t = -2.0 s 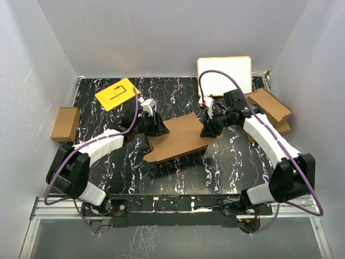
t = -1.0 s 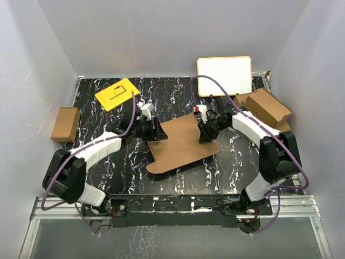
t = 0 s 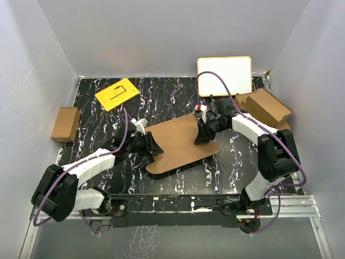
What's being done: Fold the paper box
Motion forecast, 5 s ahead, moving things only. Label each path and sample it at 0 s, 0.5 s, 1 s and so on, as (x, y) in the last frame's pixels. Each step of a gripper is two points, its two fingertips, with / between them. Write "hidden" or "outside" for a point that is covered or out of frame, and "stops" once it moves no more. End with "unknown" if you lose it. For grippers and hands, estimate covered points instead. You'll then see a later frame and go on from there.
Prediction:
brown cardboard box: (180, 144) (180, 144) (180, 144) (180, 144) (181, 145) (182, 147) (183, 148) (185, 149) (185, 148) (185, 148) (181, 144)
robot's left gripper: (159, 152)/(163, 151) (149, 145)/(160, 143) (146, 153)/(156, 147) (144, 155)/(153, 148) (147, 156)/(154, 147) (148, 157)/(155, 147) (148, 157)/(156, 147) (149, 156)/(156, 147) (152, 156)/(158, 146) (157, 154)/(161, 144) (156, 151)/(160, 143)
robot's right gripper: (194, 143)/(195, 141) (207, 129)/(211, 127) (203, 134)/(205, 134) (203, 135)/(204, 135) (204, 134)/(205, 135) (203, 129)/(205, 129) (197, 128)/(198, 128) (199, 127)/(200, 128) (201, 127)/(202, 127) stops

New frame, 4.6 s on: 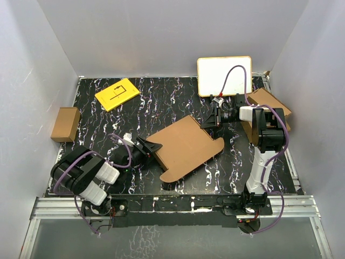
brown cardboard box: (185, 148) (179, 142) (175, 134) (173, 124) (172, 121) (173, 120) (173, 120) (173, 118) (178, 112) (179, 118) (173, 137)
robot's left gripper: (157, 153)/(161, 145) (155, 150)/(158, 142) (149, 141)/(151, 132) (148, 133)/(148, 122) (150, 128)/(150, 117) (151, 128)/(150, 117) (150, 127)/(150, 116) (147, 126)/(143, 108) (135, 129)/(138, 118) (128, 136)/(137, 131) (130, 143)/(139, 134)
robot's right gripper: (201, 127)/(201, 127) (202, 124)/(205, 124) (205, 114)/(210, 106) (194, 135)/(191, 113) (184, 139)/(177, 118) (179, 137)/(174, 118) (176, 131)/(174, 118) (178, 129)/(178, 116) (181, 118)/(185, 106) (183, 110)/(187, 105) (179, 126)/(182, 130)

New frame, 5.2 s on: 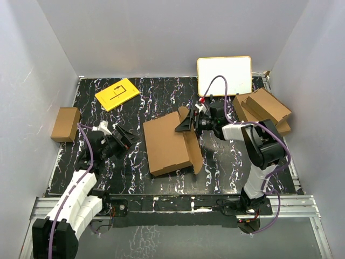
brown cardboard box: (171, 144) (174, 145) (174, 145) (169, 148) (163, 149) stops
robot's left gripper: (132, 148)/(141, 137) (130, 142)/(140, 133) (139, 147)/(149, 138) (142, 143)/(153, 136) (135, 131)/(148, 126) (134, 142)/(147, 138) (137, 149)/(149, 145) (141, 149)/(150, 145) (145, 148)/(154, 144) (145, 146)/(155, 142) (139, 139)/(151, 135)
robot's right gripper: (175, 129)/(182, 135) (193, 122)/(204, 116) (195, 143)/(195, 143) (184, 152)/(184, 151) (184, 147)/(186, 145) (190, 143)/(196, 142) (183, 144)/(190, 147) (182, 142)/(188, 144) (177, 145)/(182, 146) (178, 147)/(183, 146) (185, 148)/(189, 146)

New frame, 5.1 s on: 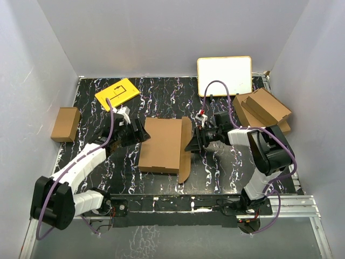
robot's left gripper: (137, 140)/(150, 137) (142, 146)/(152, 142) (141, 146)/(152, 141) (134, 139)/(148, 134) (133, 142)/(147, 138) (135, 146)/(149, 141) (135, 148)/(149, 142) (136, 150)/(149, 145) stops
robot's right gripper: (185, 149)/(189, 147) (180, 149)/(181, 149) (180, 149)/(181, 149) (189, 148)/(191, 142) (197, 168)/(193, 150) (191, 180)/(182, 165) (187, 182)/(180, 171) (184, 177)/(179, 169) (184, 173)/(181, 167) (182, 168)/(182, 165) (181, 168)/(180, 165)

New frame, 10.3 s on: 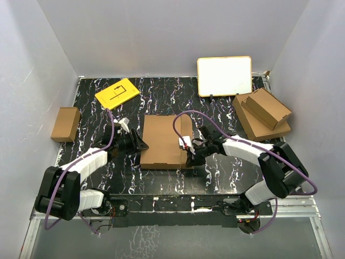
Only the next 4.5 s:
robot's right gripper: (186, 166)/(186, 165) (184, 168)/(184, 167) (184, 168)/(184, 167) (184, 169)/(184, 169) (183, 169)/(183, 168) (180, 167)/(180, 166) (180, 167)/(180, 164) (190, 154)/(190, 149) (198, 165)/(198, 164) (193, 170)/(192, 170)

